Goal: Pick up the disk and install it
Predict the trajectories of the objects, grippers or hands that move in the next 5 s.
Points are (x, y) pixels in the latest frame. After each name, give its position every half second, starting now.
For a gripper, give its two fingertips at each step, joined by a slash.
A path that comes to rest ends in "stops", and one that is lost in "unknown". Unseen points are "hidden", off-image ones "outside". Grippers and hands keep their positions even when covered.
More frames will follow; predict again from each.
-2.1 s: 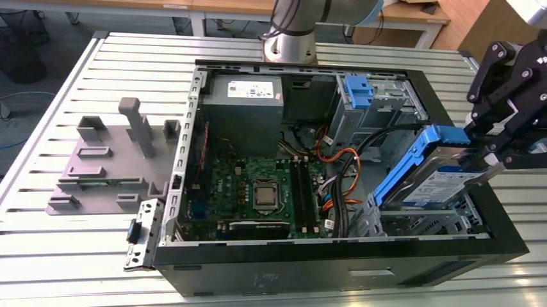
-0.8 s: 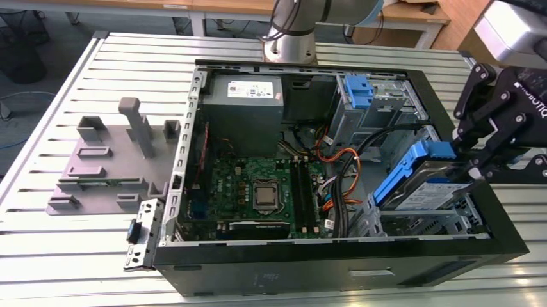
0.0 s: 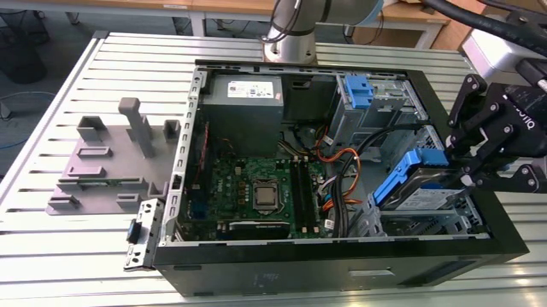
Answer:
hard disk in blue caddy: (419, 189) (417, 191) (415, 194) (412, 196) (410, 198) (406, 201) (403, 204) (396, 211) (392, 215) stops
black two-finger gripper: (446, 187)/(441, 177) (443, 189)/(438, 179) (440, 191)/(435, 181) (438, 194)/(432, 184) (434, 197)/(429, 187) (429, 200)/(424, 190) (426, 202)/(421, 191) (426, 205)/(418, 179) (426, 207)/(417, 174) stops

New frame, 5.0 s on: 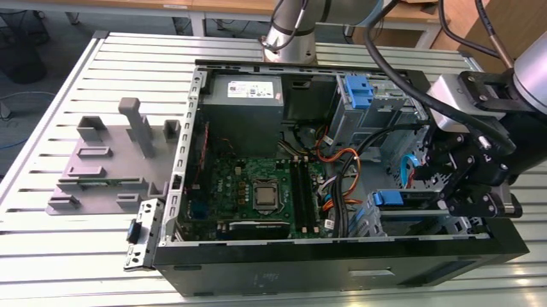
black two-finger gripper: (424, 209)/(415, 175) (424, 209)/(415, 175) (424, 209)/(415, 175) (424, 209)/(415, 175) (426, 208)/(415, 174) (428, 206)/(416, 173) (430, 204)/(416, 172) (430, 204)/(416, 172) (431, 203)/(416, 171) (429, 199)/(416, 168) (427, 194)/(416, 165)

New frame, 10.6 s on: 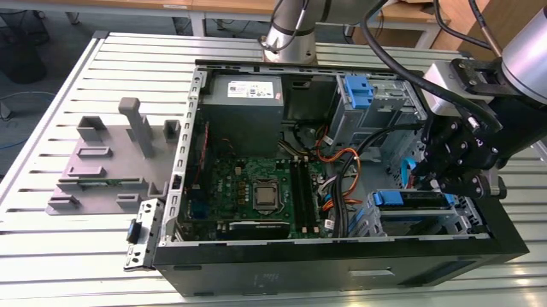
black two-finger gripper: (417, 189)/(413, 175) (417, 188)/(413, 176) (416, 186)/(413, 177) (415, 185)/(414, 178) (416, 185)/(414, 179) (416, 187)/(414, 180) (417, 188)/(415, 182) stops

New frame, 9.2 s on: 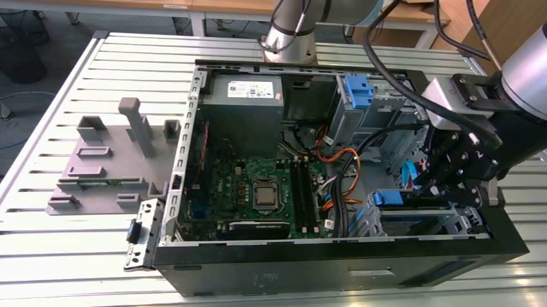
black two-finger gripper: (417, 194)/(415, 188) (421, 192)/(419, 185) (426, 191)/(424, 183) (430, 190)/(428, 182) (434, 190)/(432, 182) (435, 189)/(432, 181) (436, 188)/(433, 180) (437, 187)/(434, 178) (438, 186)/(434, 178) (437, 185)/(434, 176) (436, 182)/(432, 173)

